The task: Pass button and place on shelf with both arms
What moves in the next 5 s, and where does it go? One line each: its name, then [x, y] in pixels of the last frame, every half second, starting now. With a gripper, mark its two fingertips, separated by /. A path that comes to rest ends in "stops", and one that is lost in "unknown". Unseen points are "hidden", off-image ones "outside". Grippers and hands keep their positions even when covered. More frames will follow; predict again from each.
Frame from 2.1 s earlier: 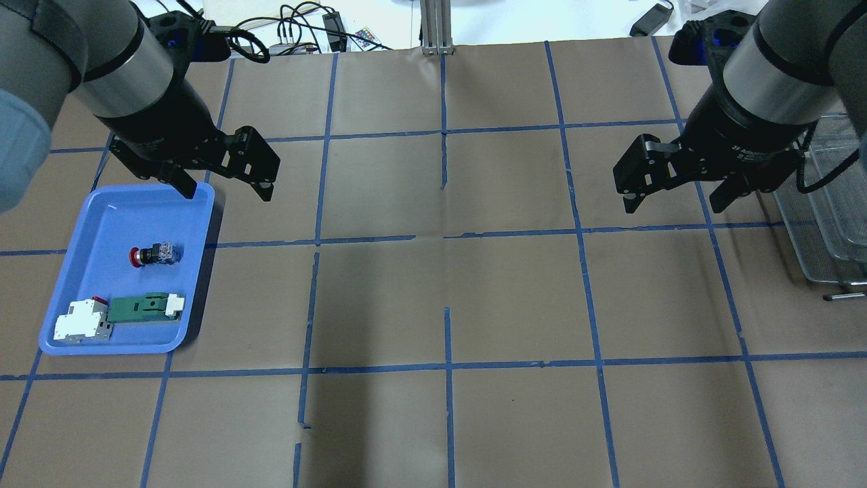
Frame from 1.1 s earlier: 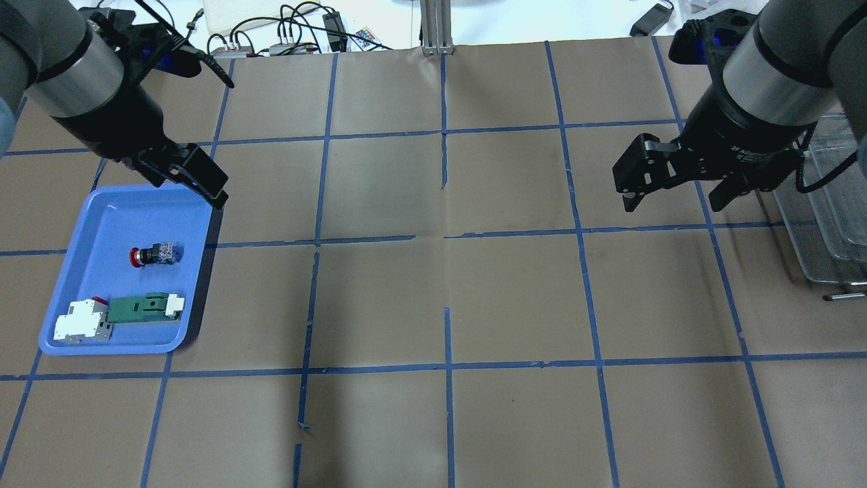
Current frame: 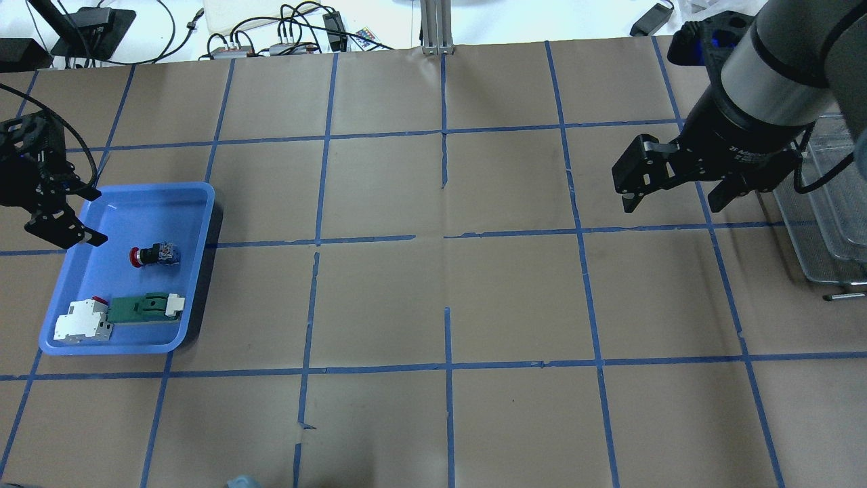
red push button: [153, 255] [153, 255] [153, 255] [153, 254] [153, 248] [189, 224] [272, 192] [370, 169] [436, 167] [471, 171] [486, 174]
robot's left gripper: [96, 198]/[103, 239] [112, 213]/[108, 256] [138, 230]/[133, 270] [150, 241]/[145, 274] [149, 245]/[146, 263] [174, 222]/[171, 241] [271, 188]/[268, 206] [363, 168]/[362, 188] [429, 168]/[429, 191] [463, 173]/[463, 199] [477, 174]/[477, 202]
robot's right gripper: [629, 205]/[708, 205] [629, 206]/[708, 206] [629, 206]/[708, 206] [630, 207]/[709, 207] [625, 197]/[703, 218] [623, 173]/[682, 221] [629, 156]/[670, 215] [633, 138]/[661, 201] [618, 108]/[640, 170] [579, 117]/[595, 180] [550, 127]/[563, 191]

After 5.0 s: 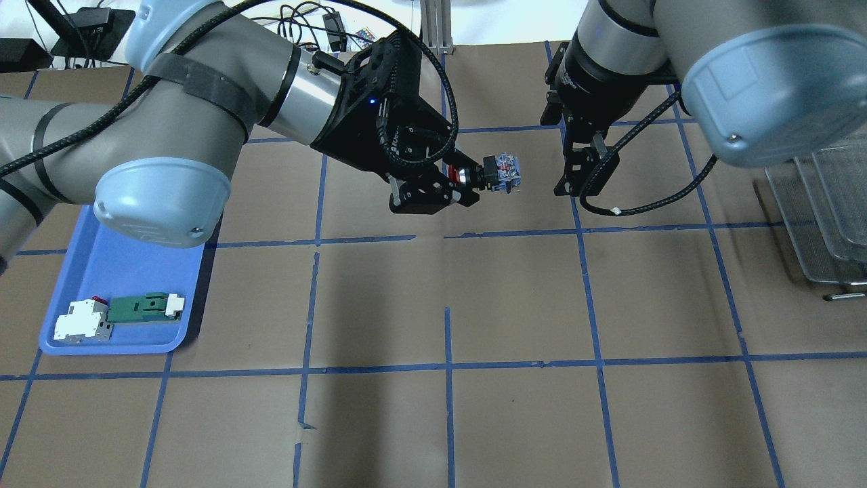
red push button: [486, 174] [494, 172] [496, 172] [497, 171] [500, 175] [506, 182] [515, 183] [524, 179] [563, 168] [676, 146] [791, 164]
robot's left gripper: [477, 174]/[477, 202] [484, 173]/[485, 201] [485, 174]/[487, 201] [487, 174]/[489, 201] [491, 178]/[493, 205] [495, 185]/[497, 213] [497, 186]/[498, 215] [478, 163]/[489, 222] [415, 152]/[442, 205] [344, 158]/[386, 202] [304, 162]/[351, 200]
robot's right gripper: [550, 127]/[563, 191] [530, 133]/[540, 199] [521, 140]/[531, 207] [519, 159]/[530, 226] [518, 160]/[528, 227] [518, 169]/[527, 222] [517, 182]/[521, 212] [517, 180]/[521, 210] [566, 162]/[574, 190] [678, 133]/[695, 159] [802, 137]/[832, 156]

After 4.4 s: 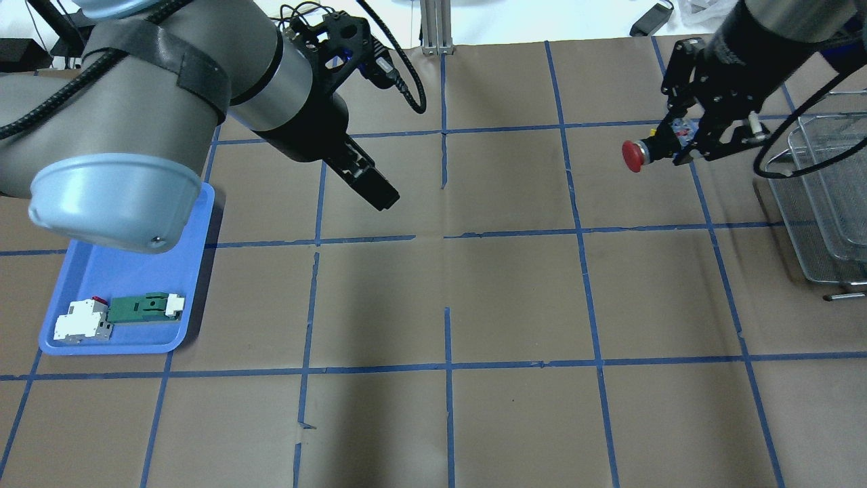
red push button: [660, 144] [774, 162] [856, 175] hidden hidden [866, 188] [866, 188] [866, 188] [866, 188] hidden hidden
robot's left gripper: [355, 157]/[396, 202] [309, 164]/[356, 203] [267, 159]/[317, 194] [186, 175]/[250, 199] [164, 206]/[240, 209] [166, 214]/[242, 215] [174, 189]/[248, 190] stops
robot's right gripper: [660, 135]/[675, 161] [787, 134]/[815, 155] [866, 155]/outside outside outside outside [843, 113]/outside [711, 142]/[791, 142] [640, 200]/[721, 202] [615, 220]/[694, 225] [613, 222]/[691, 228]

